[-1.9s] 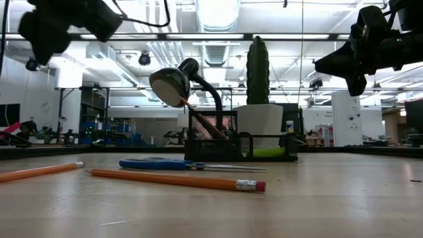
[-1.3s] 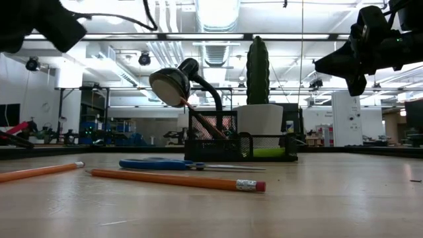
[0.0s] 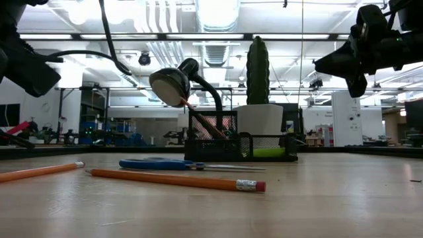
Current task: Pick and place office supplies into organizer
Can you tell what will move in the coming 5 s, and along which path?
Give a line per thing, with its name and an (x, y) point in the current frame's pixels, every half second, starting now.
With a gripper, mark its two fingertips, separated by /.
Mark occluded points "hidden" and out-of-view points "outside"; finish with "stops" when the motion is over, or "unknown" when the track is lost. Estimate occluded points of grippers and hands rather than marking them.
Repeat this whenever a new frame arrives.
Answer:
black binder clip: hidden hidden hidden hidden hidden hidden (22, 130) (109, 110) (165, 104) (217, 100) (205, 123)
robot's left gripper: outside outside outside outside outside outside (5, 108)/(5, 108) (123, 90)/(123, 90) (191, 76)/(191, 76) (209, 91)/(209, 91) (204, 121)/(204, 121)

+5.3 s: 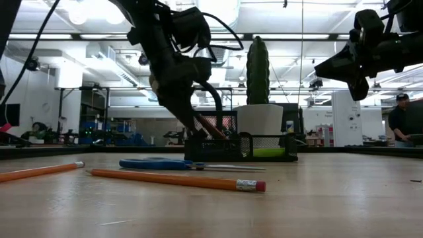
black binder clip: (198, 137) (200, 138) (202, 140) (204, 142) (206, 146) stops
robot's left gripper: (192, 127)/(192, 127) (191, 125)/(191, 125) (198, 120)/(198, 120) (197, 131)/(197, 131) (198, 130)/(198, 130) (197, 119)/(198, 117) (175, 94)/(178, 90) (135, 87)/(145, 80) (98, 82)/(110, 77) (67, 114)/(86, 112) (49, 157)/(72, 154)

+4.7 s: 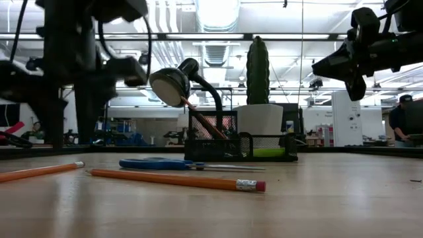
orange pencil: (36, 173) (36, 173) (36, 173) (36, 172) (36, 171) (42, 152) (79, 115) (155, 93) (203, 79) (209, 75) (206, 83)
robot's left gripper: (63, 143)/(85, 140) (44, 168)/(68, 167) (44, 171)/(68, 169) (44, 171)/(51, 171) (45, 171)/(46, 170) (58, 151)/(59, 151) (119, 109)/(119, 108) (174, 81)/(175, 80) (203, 58)/(203, 57) (200, 45)/(200, 45) (197, 58)/(198, 58)

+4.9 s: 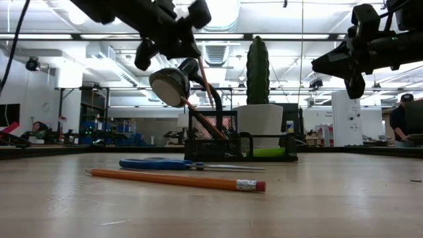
orange pencil: (206, 81) (206, 92) (211, 99) (215, 106) (217, 109) (218, 110) (215, 113) (208, 118) stops
robot's left gripper: (196, 54)/(196, 54) (196, 67)/(197, 67) (203, 78)/(204, 78) (206, 85)/(207, 85) (210, 89)/(210, 89) (210, 91)/(215, 88) (209, 80)/(221, 75) (202, 54)/(215, 49) (218, 9)/outside (233, 4)/outside (240, 14)/outside

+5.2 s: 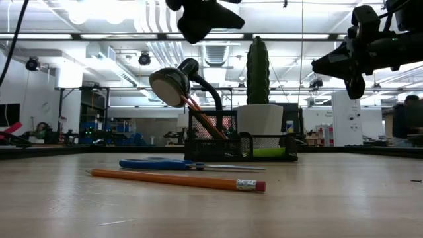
orange pencil: (177, 180) (177, 180) (177, 180) (177, 180) (177, 180) (179, 180) (181, 179) (185, 179) stops
robot's left gripper: (238, 21)/outside (215, 56)/(205, 36) (170, 106)/(148, 92) (151, 145)/(130, 141) (143, 154)/(121, 153) (133, 169)/(108, 171) (133, 170)/(115, 172) (137, 171)/(137, 171) (137, 169)/(137, 169) (137, 169)/(137, 169) (146, 162)/(128, 163)
robot's right gripper: (310, 67)/(310, 69) (311, 72)/(311, 74) (311, 74)/(311, 76) (311, 76)/(312, 79) stops

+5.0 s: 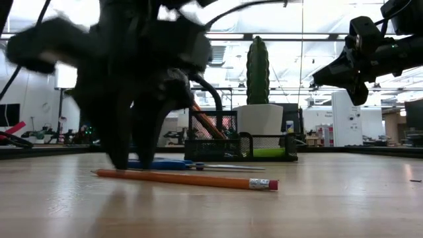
orange pencil: (186, 179) (186, 179) (186, 179) (185, 179) (185, 179) (184, 180) (187, 170) (197, 141) (212, 107) (226, 86) (240, 65)
robot's left gripper: (146, 162)/(128, 163) (226, 89)/(209, 78) (184, 146)/(164, 145) (161, 168)/(138, 172) (160, 175)/(145, 178) (156, 177)/(155, 177) (157, 169)/(156, 170) (163, 149)/(162, 149) (197, 98)/(197, 98) (223, 66)/(224, 65) (235, 54)/(235, 54)

